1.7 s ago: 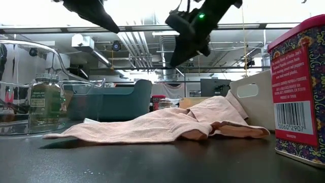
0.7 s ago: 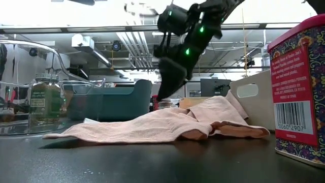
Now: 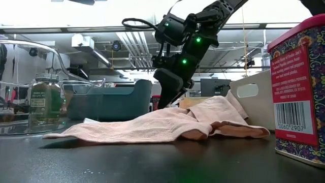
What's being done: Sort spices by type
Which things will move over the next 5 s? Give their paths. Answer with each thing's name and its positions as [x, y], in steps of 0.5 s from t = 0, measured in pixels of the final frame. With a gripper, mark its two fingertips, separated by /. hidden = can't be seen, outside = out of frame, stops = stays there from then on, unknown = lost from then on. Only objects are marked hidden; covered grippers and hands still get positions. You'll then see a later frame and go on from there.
small clear jar of brown spice: [165, 109] [198, 86] [230, 63] [256, 45] hidden hidden hidden hidden hidden hidden hidden
right gripper: [157, 110]/[166, 106] [191, 83]/[200, 81] [226, 57]/[234, 56] [254, 41]/[262, 42] [256, 71]/[264, 71] [258, 95]/[266, 95] [258, 88]/[269, 88] [247, 78]/[255, 77] [238, 83]/[244, 83] [230, 93]/[236, 93] [229, 90]/[234, 91]

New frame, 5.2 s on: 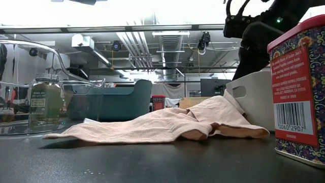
patterned paprika tin with red lid: [302, 91] [302, 91] [302, 91] [302, 91] [302, 91] [302, 91] [298, 71] [294, 50] [244, 35] [182, 21] [160, 13]
right gripper: [229, 89]/[234, 89] [227, 61]/[231, 62] [257, 20]/[264, 22] [304, 14]/[309, 14] [301, 32]/[324, 31] [297, 43]/[324, 41] [294, 24]/[324, 22] [290, 4]/[324, 4] outside outside outside

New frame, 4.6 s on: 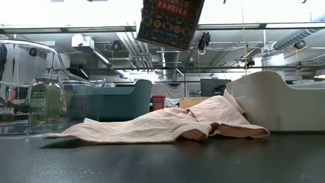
patterned paprika tin with red lid: [170, 18] [157, 11] [145, 4] hidden hidden hidden hidden hidden hidden hidden hidden

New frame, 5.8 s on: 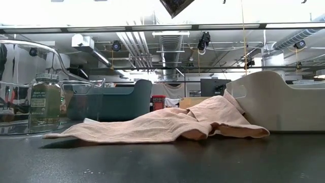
patterned paprika tin with red lid: [176, 3] [176, 4] [165, 7] [136, 20] [112, 43] [105, 64] [118, 84] [124, 94] [125, 101] hidden hidden
left gripper: outside outside outside [139, 15]/[137, 10] [112, 42]/[115, 37] [104, 64]/[109, 60] [118, 83]/[121, 79] [123, 93]/[127, 90] [123, 100]/[127, 96] stops
right gripper: outside outside outside outside outside [188, 7]/[191, 11] [186, 17]/[190, 20] [184, 21]/[188, 23] [183, 23]/[187, 26] stops

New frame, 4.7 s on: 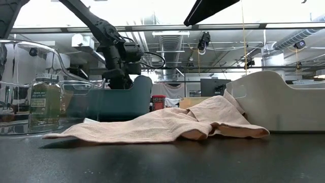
left gripper: [122, 101]/[128, 98] [122, 97]/[127, 94] [121, 89]/[123, 85] [123, 64]/[125, 62] [118, 53]/[122, 50] [115, 37]/[118, 34] [116, 29]/[119, 26] [117, 26]/[120, 22] stops
right gripper: [183, 23]/[187, 26] [183, 24]/[188, 27] [184, 24]/[188, 27] [196, 34]/[200, 37] [220, 36]/[224, 39] [242, 35]/[246, 37] outside outside outside outside outside

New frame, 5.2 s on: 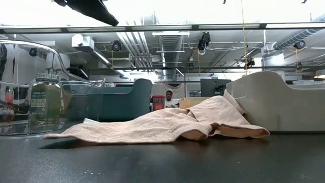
glass spice jar with green label: hidden hidden hidden hidden [205, 13] [155, 15] [92, 12] [76, 14] [66, 9] [59, 4] [56, 2]
left gripper: [115, 26]/[118, 23] [116, 24]/[119, 20] [116, 21]/[119, 18] outside outside outside outside [48, 16]/[57, 14] [53, 21]/[61, 16] [54, 21]/[62, 14] [52, 18]/[60, 10]
right gripper: outside outside outside outside outside [138, 1]/[145, 6] [108, 0]/[116, 5] [89, 5]/[98, 7] [82, 2]/[89, 2] outside outside

